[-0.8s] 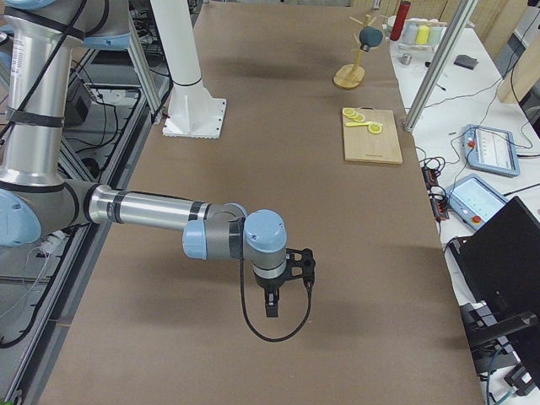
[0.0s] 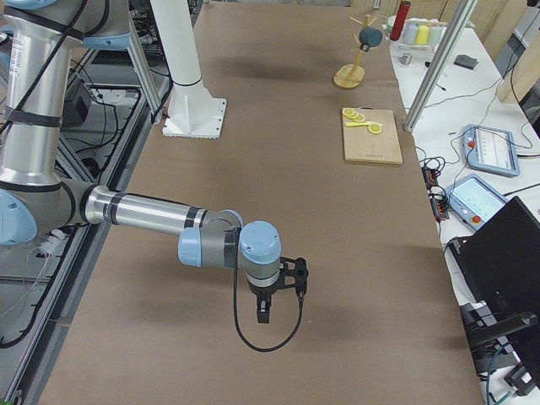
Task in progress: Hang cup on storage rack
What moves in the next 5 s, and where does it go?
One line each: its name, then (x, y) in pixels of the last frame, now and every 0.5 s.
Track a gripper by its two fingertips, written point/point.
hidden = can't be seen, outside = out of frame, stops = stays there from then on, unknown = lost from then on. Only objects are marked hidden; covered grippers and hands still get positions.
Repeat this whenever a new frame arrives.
robot's right gripper: (267, 284)/(266, 316) (266, 266)/(265, 296) (261, 259)/(259, 289) (255, 263)/(251, 293) (253, 263)/(250, 293) (253, 263)/(250, 293) (254, 262)/(250, 292) (254, 262)/(250, 292) (251, 261)/(247, 291) (250, 258)/(247, 288) (252, 254)/(248, 284)

